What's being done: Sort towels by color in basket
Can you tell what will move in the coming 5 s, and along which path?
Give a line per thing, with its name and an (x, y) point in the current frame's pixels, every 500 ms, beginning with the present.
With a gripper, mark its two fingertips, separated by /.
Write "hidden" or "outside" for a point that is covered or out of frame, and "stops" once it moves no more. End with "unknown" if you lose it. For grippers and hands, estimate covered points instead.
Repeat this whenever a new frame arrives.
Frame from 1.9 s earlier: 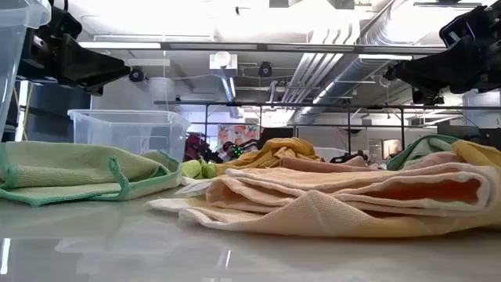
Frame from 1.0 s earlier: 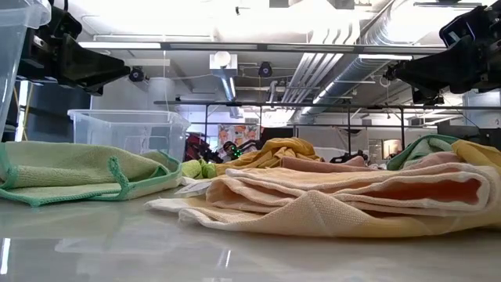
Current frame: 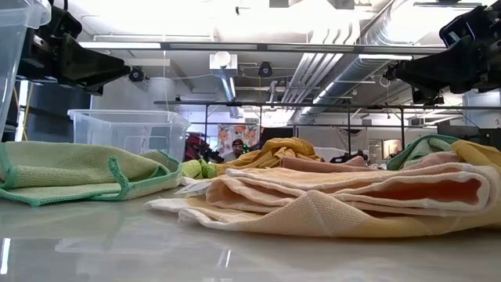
green towel with teal trim: (85, 173) (85, 173) (85, 173) (85, 173) (85, 173) (84, 170) (146, 71) hidden hidden hidden hidden
robot's left gripper: (130, 70)/(124, 65) (112, 20)/(101, 8) (119, 11)/(109, 0) (111, 105)/(103, 100) (117, 152)/(98, 153) (102, 192)/(96, 195) (165, 30)/(164, 30) outside outside outside outside

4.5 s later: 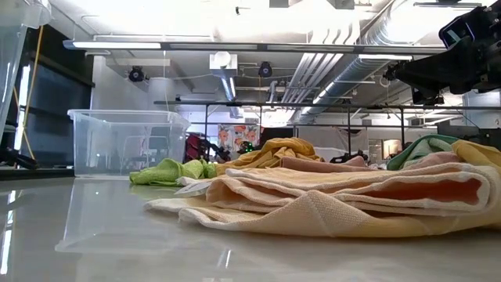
mustard yellow towel: (272, 161) (272, 161) (272, 161) (272, 161) (272, 161) (272, 161) (272, 161) (272, 161) (272, 162) (272, 155) (256, 91)
robot's left gripper: outside outside outside outside (224, 13)/(219, 6) (202, 27)/(197, 20) (195, 18)/(189, 9) (270, 59)/(271, 50) (287, 132)/(300, 134) (277, 163)/(282, 165) (266, 34)/(266, 35)

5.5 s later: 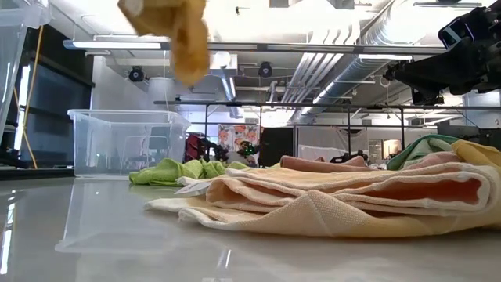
mustard yellow towel: (169, 23) (149, 74) (135, 127) (129, 155) stops
lime green towel: (174, 172) (174, 172) (174, 172) (174, 172) (174, 172) (174, 172) (174, 172) (174, 173) (175, 169) (192, 60) hidden
robot's left gripper: outside (149, 46)/(149, 47) (136, 75)/(138, 78) (167, 36)/(170, 33) (187, 47)/(188, 43) (191, 49)/(186, 47) (186, 107)/(181, 104) (176, 166)/(181, 171) (173, 174)/(173, 174) (185, 47)/(185, 47) outside

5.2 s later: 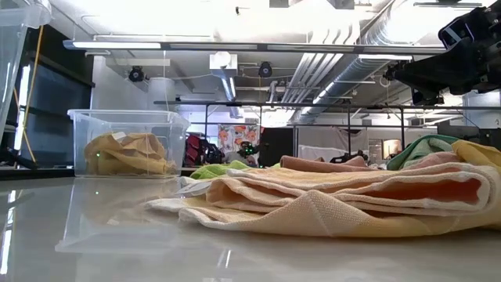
lime green towel: (233, 172) (233, 172) (233, 172) (233, 172) (233, 172) (233, 172) (233, 172) (238, 142) (244, 99) hidden hidden
robot's left gripper: outside outside outside outside (149, 20)/(150, 18) (230, 91)/(234, 91) (237, 171)/(243, 175) (239, 158)/(239, 159) outside outside outside

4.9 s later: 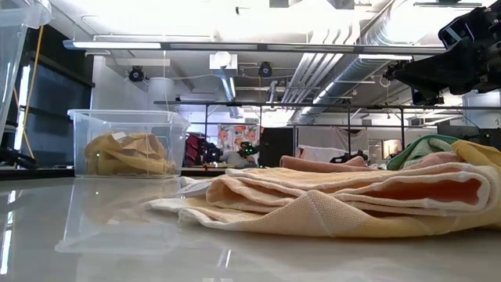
robot's left gripper: outside outside outside outside outside outside outside outside (147, 32)/(147, 32) (244, 49)/(243, 47) (291, 130)/(282, 126)

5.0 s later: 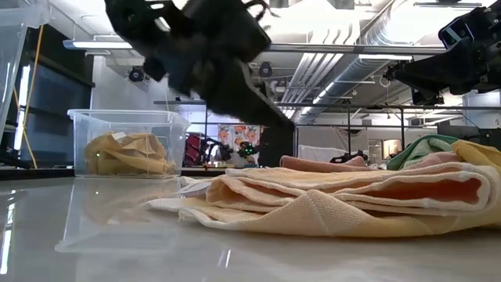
pale yellow woven towel: (338, 201) (298, 158) (258, 116) (220, 99) (184, 100) (148, 100) (139, 113) (141, 132) (138, 136) stops
robot's left gripper: (291, 130)/(282, 126) (264, 206)/(256, 210) (240, 104)/(240, 104) outside (131, 5)/(131, 5) (132, 51)/(132, 51) (146, 79)/(146, 79) (141, 105)/(141, 105) (136, 102)/(138, 106) (137, 100)/(140, 103) (140, 134)/(141, 135)

